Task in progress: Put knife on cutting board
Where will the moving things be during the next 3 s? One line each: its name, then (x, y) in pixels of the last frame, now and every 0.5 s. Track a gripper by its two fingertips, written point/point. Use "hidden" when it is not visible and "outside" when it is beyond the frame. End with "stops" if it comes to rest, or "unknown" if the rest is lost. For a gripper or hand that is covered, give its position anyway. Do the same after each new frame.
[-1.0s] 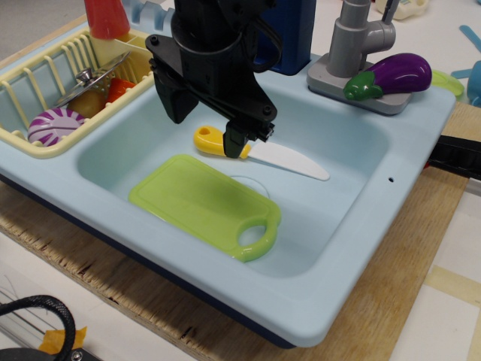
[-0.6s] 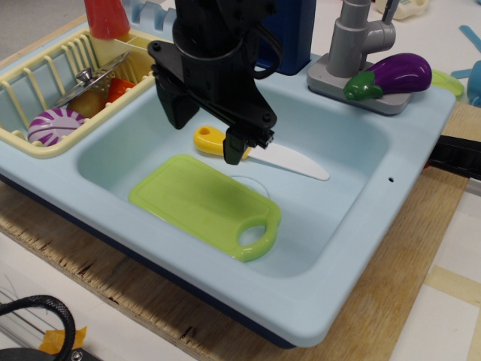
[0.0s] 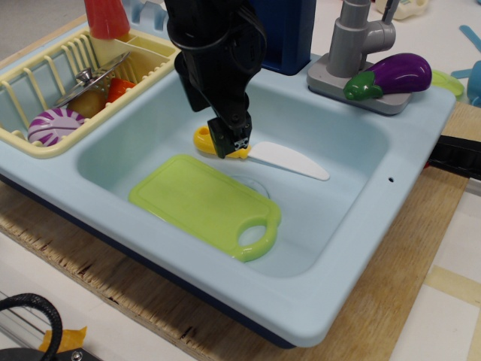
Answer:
toy knife with yellow handle and white blade: (262, 153) (262, 153) (262, 153) (261, 153) (261, 153) (263, 150) (256, 143)
black robot gripper: (198, 110)/(222, 156) (216, 100)/(224, 145) (219, 102)/(223, 146) (212, 114)/(217, 154) (215, 126)/(219, 163) (214, 134)/(217, 162) (210, 137)/(210, 155)

